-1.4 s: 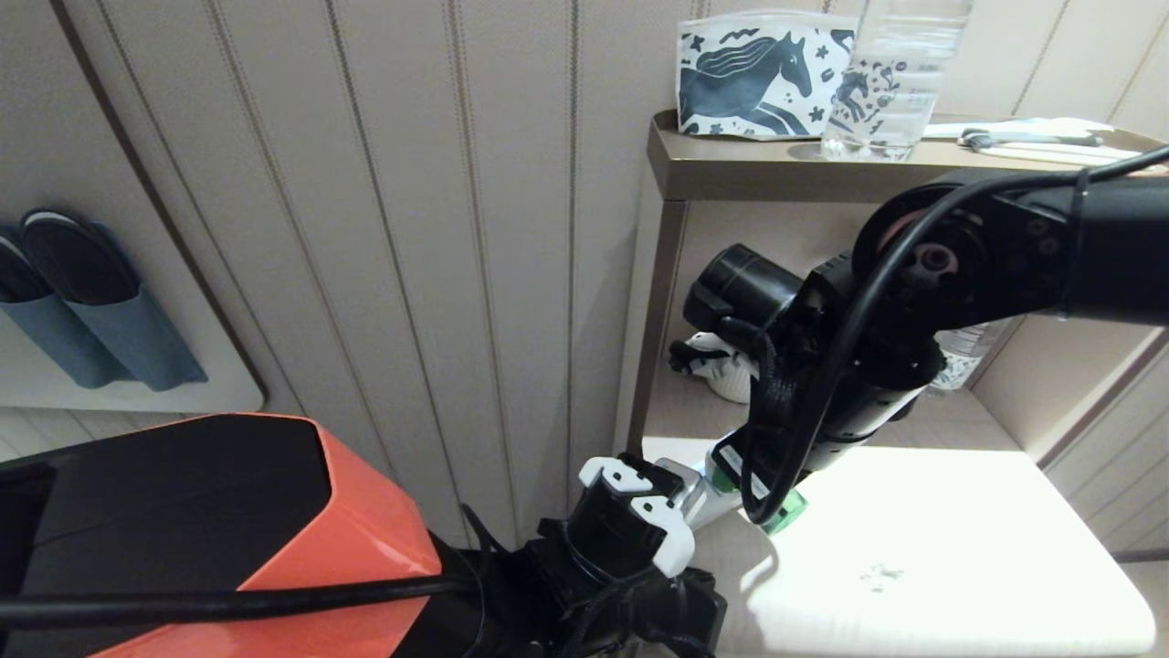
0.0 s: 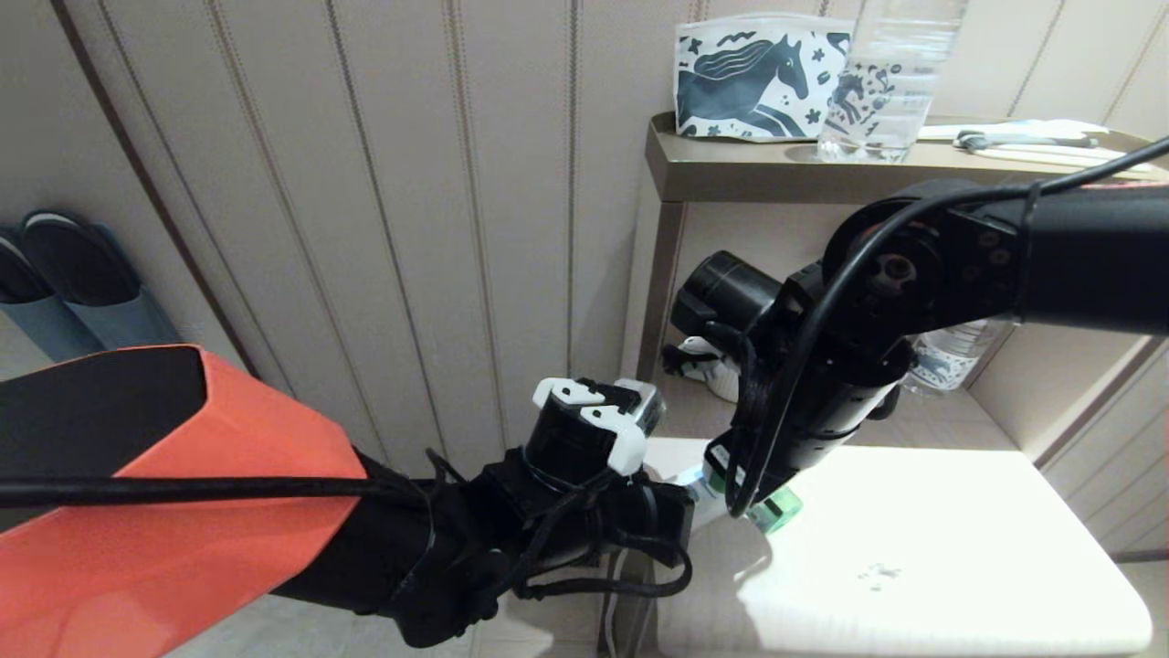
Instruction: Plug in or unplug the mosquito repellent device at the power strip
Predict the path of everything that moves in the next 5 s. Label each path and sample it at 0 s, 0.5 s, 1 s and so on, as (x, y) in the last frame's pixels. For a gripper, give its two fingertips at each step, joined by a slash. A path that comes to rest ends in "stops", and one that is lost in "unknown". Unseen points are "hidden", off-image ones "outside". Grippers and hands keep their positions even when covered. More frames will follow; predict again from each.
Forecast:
robot's left gripper: (686, 499)/(688, 500) (676, 496)/(678, 497) (670, 493)/(672, 494) (677, 507)/(679, 508) (688, 515)/(690, 516) (688, 519)/(690, 520) (686, 524)/(688, 525) (686, 526)/(687, 526) (685, 526)/(687, 527) (685, 525)/(687, 526) (681, 517)/(683, 518)
robot's right gripper: (739, 495)/(754, 483) (734, 501)/(749, 489) (732, 503)/(748, 491) (731, 500)/(747, 488) (727, 502)/(743, 490) (727, 500)/(743, 489) (729, 490)/(745, 478) (734, 479)/(749, 468) (739, 462)/(741, 460) (743, 446)/(745, 444) (744, 438)/(747, 436)

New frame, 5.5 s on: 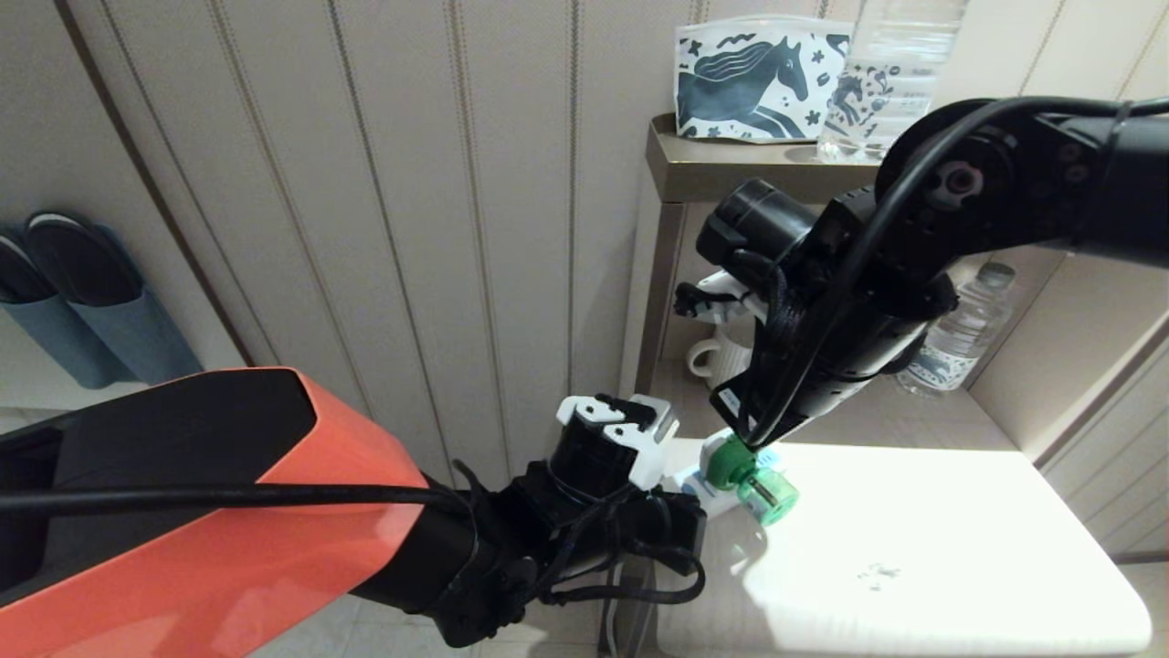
green and white mosquito repellent device: (747, 475) (747, 475) (747, 475) (747, 475) (747, 475) (748, 475) (754, 469) (760, 464) (785, 455) (841, 455) (908, 478)
robot's left gripper: (680, 513)/(682, 514) (681, 512)/(683, 513) (681, 510)/(683, 511) (681, 509)/(683, 510) (680, 508)/(682, 509) (680, 509)/(682, 510) (680, 511)/(682, 512) (679, 516)/(681, 517) (678, 512)/(679, 513) (681, 483)/(682, 483) (599, 432)/(601, 432)
robot's right gripper: (748, 435)/(753, 432) (735, 452)/(787, 417) (705, 483)/(772, 433) (691, 503)/(763, 449) (688, 499)/(760, 447) (706, 488)/(746, 460) (708, 486)/(747, 458) (716, 471)/(756, 443) (732, 461)/(774, 432) (778, 458)/(824, 428) (838, 480)/(885, 446)

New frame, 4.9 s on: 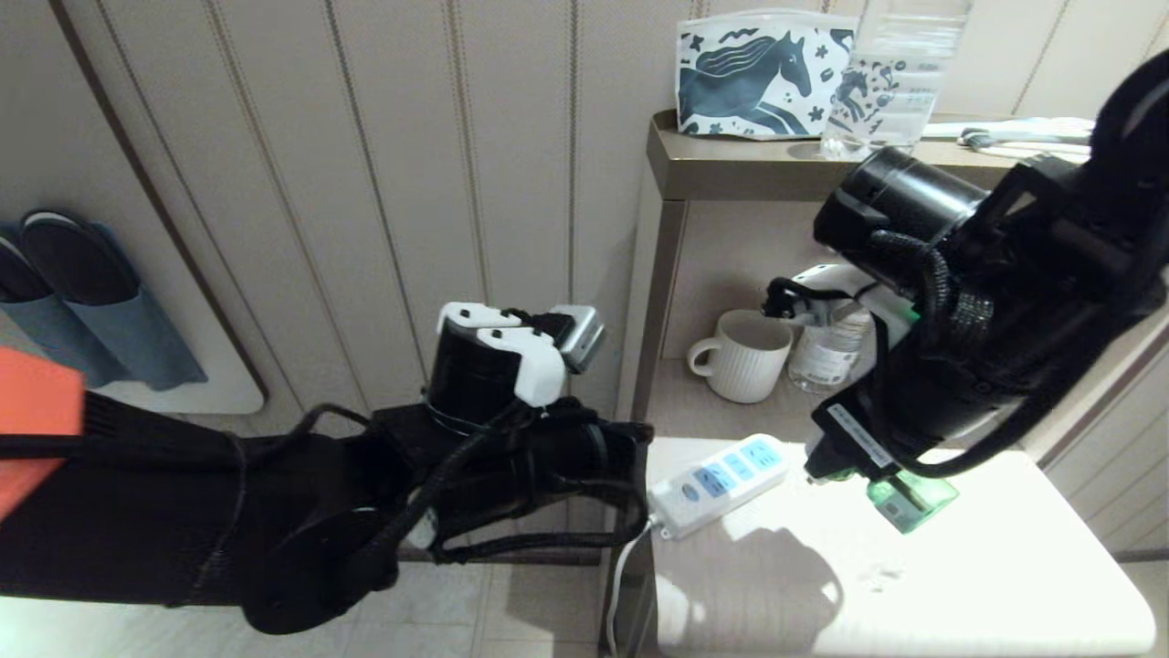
green and white mosquito repellent device: (884, 468) (978, 506) (1063, 548) (1081, 573) (1060, 567) (1056, 548) (1054, 527) (1036, 506) (956, 473) (821, 444) (757, 422)
robot's left gripper: (648, 439)/(650, 440) (422, 421)/(423, 421) (135, 477)/(137, 477) outside outside outside stops
robot's right gripper: (818, 473)/(865, 440) (895, 506)/(946, 470) (989, 553)/(1044, 513) (994, 569)/(1051, 535) (976, 553)/(1035, 528) (982, 511)/(1041, 493) (980, 498)/(1038, 482) (986, 491)/(1048, 480) (909, 455)/(968, 446) (778, 422)/(834, 414) (726, 401)/(778, 399)

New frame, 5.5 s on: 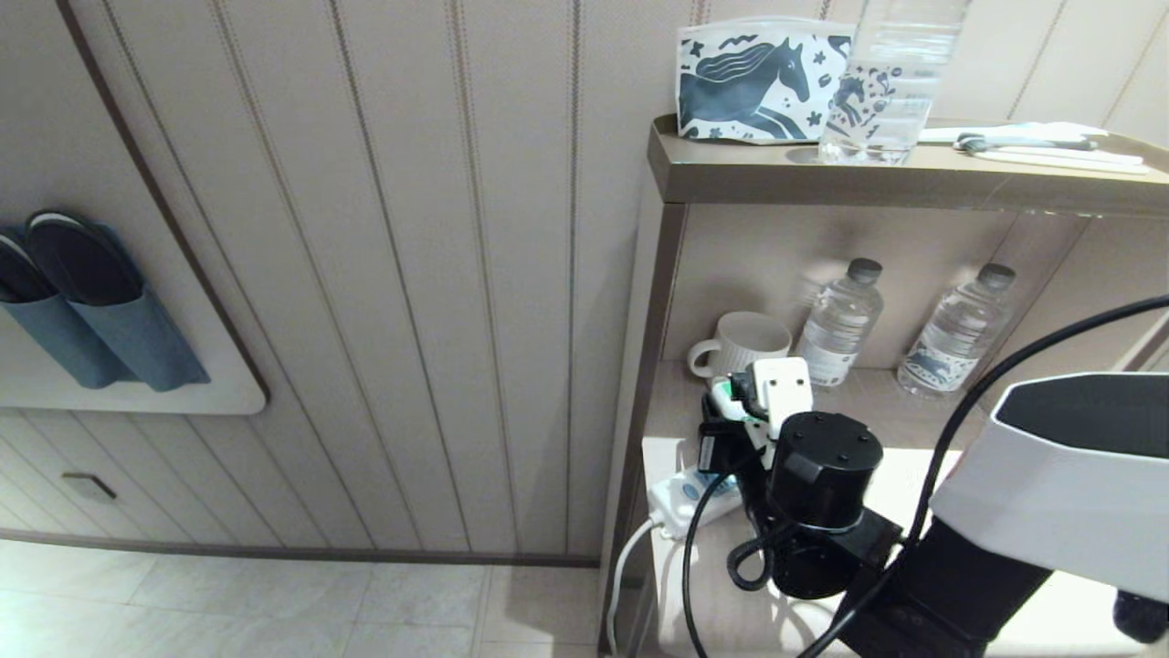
robot's right gripper: (707, 398)/(756, 397) (706, 399)/(754, 398) (711, 401)/(760, 400) (717, 392)/(767, 392) (717, 395)/(767, 395) (716, 400)/(765, 400) (717, 402)/(767, 402) (721, 403)/(771, 403) (727, 400)/(779, 400) (722, 407)/(774, 407) (720, 410)/(771, 409)

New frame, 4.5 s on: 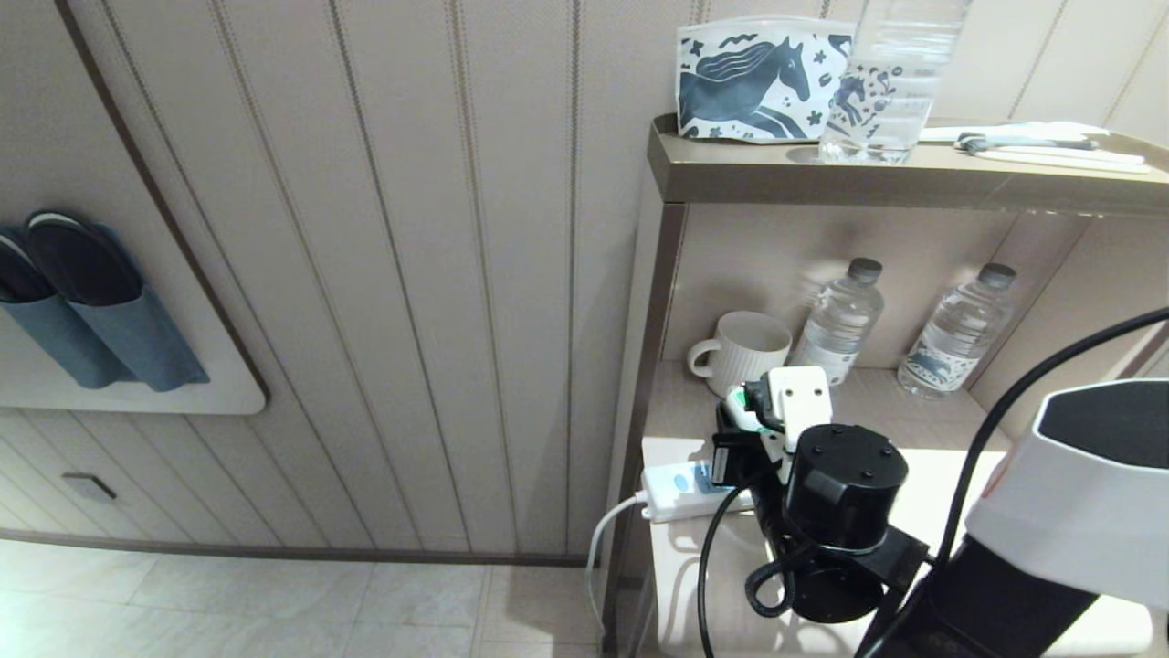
green and white mosquito repellent device: (751, 422) (748, 423) (748, 424) (749, 424) (751, 424) (751, 425) (742, 423) (728, 418) (714, 413) stops
robot's right gripper: (723, 407)/(774, 406) (720, 410)/(771, 409) (721, 411)/(772, 411) (723, 410)/(775, 409) (724, 411)/(776, 410) (726, 412)/(778, 410) (715, 415)/(783, 412) (705, 415)/(792, 411) (711, 408)/(806, 402) (841, 390)/(859, 387) (1061, 481)/(1066, 480)

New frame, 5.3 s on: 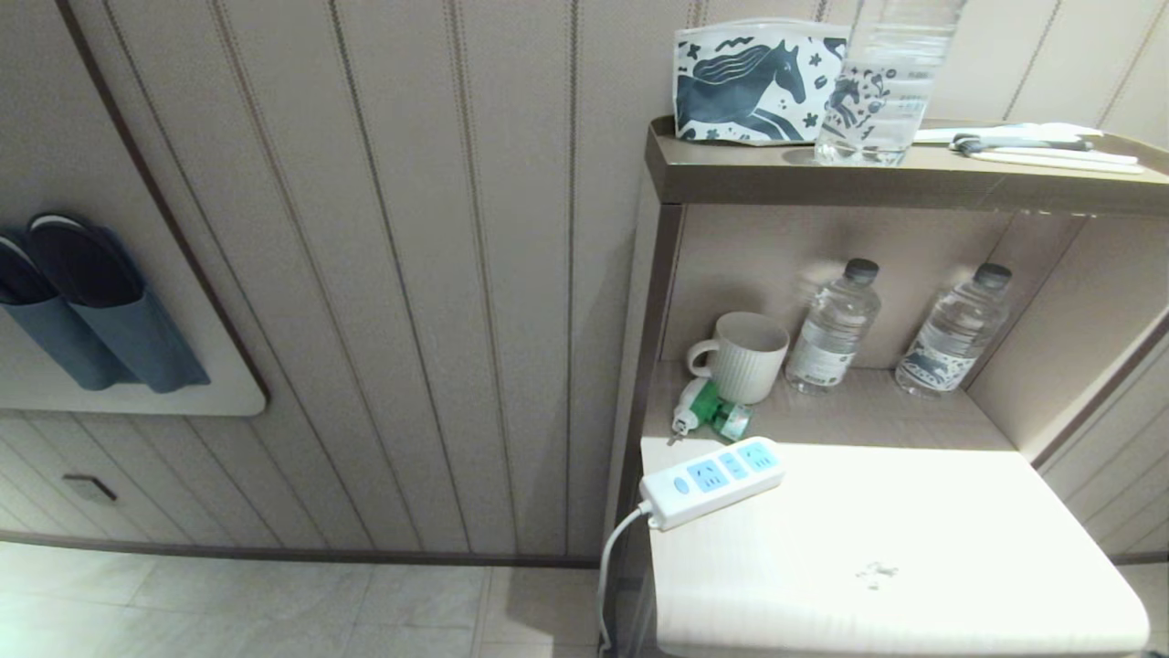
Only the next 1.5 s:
robot's right gripper: (1129, 647)/(1133, 646) outside outside outside

